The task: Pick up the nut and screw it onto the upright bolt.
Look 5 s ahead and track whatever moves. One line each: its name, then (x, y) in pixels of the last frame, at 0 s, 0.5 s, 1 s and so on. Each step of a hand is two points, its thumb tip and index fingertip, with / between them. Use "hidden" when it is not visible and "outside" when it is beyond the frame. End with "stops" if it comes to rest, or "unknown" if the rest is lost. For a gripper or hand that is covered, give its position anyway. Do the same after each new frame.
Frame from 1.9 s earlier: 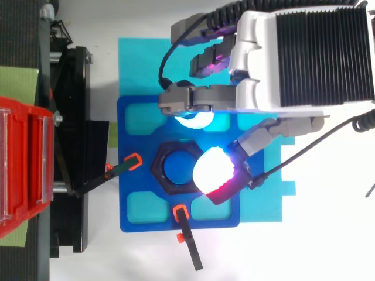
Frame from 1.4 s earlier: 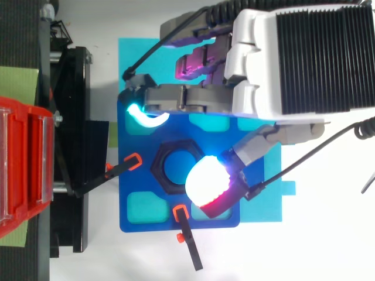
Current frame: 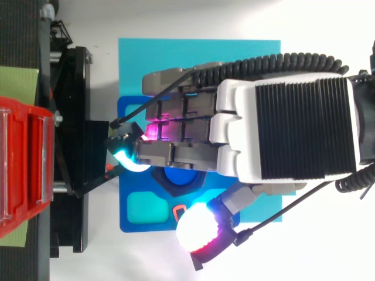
five-fingered robot hand: (187, 236)/(129, 160) (189, 228)/(142, 153) (190, 214)/(158, 142) (192, 197)/(175, 131) (189, 201)/(159, 128) (186, 223)/(120, 140) (187, 240)/(116, 161) (187, 244)/(122, 167) (191, 240)/(128, 165) (192, 228)/(143, 156) (194, 207)/(164, 137)

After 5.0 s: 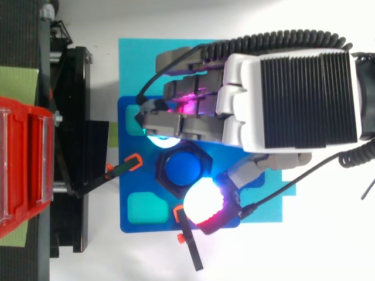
five-fingered robot hand: (194, 207)/(164, 137) (192, 205)/(156, 130) (191, 202)/(148, 124) (189, 209)/(137, 128) (186, 229)/(123, 150) (185, 238)/(122, 159) (187, 237)/(132, 160) (189, 229)/(145, 154) (192, 212)/(162, 140) (196, 193)/(177, 127) (188, 213)/(146, 143)

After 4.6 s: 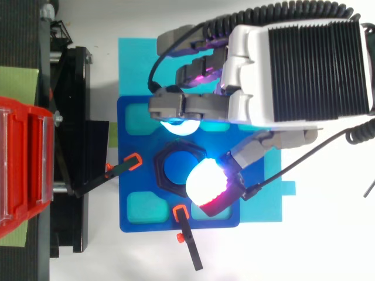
five-fingered robot hand: (197, 189)/(180, 125) (186, 219)/(138, 147) (175, 249)/(96, 169) (178, 256)/(95, 181) (189, 242)/(114, 173) (192, 231)/(128, 162) (194, 223)/(142, 151) (196, 215)/(157, 141) (196, 208)/(165, 133) (194, 208)/(140, 129) (191, 236)/(125, 154)

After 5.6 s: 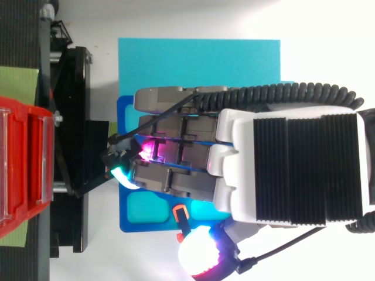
five-fingered robot hand: (189, 258)/(126, 177) (195, 249)/(135, 172) (200, 227)/(149, 151) (191, 242)/(134, 162) (183, 258)/(119, 174) (175, 274)/(104, 185) (182, 276)/(106, 193) (187, 271)/(113, 186) (190, 253)/(123, 166) (195, 235)/(135, 151) (198, 222)/(150, 143)

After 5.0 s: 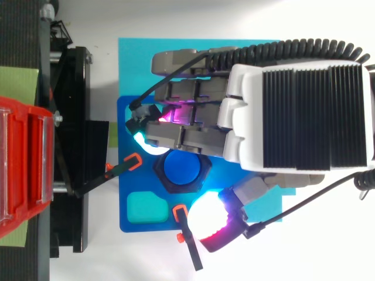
five-fingered robot hand: (198, 222)/(150, 143) (200, 215)/(168, 139) (200, 206)/(177, 133) (195, 215)/(163, 138) (185, 248)/(122, 162) (182, 255)/(111, 172) (189, 238)/(128, 160) (195, 222)/(144, 148) (197, 206)/(167, 135) (193, 202)/(163, 128) (185, 216)/(130, 130)

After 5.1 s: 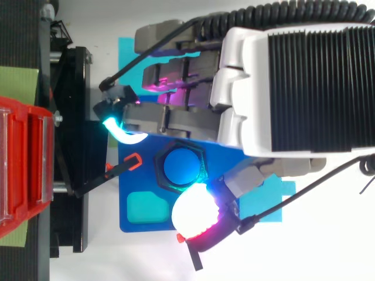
five-fingered robot hand: (184, 220)/(122, 131) (180, 246)/(120, 157) (182, 246)/(127, 162) (185, 240)/(134, 159) (186, 232)/(142, 155) (188, 215)/(156, 141) (191, 192)/(166, 122) (188, 198)/(142, 121) (184, 216)/(121, 134) (184, 230)/(118, 149) (184, 238)/(115, 158)

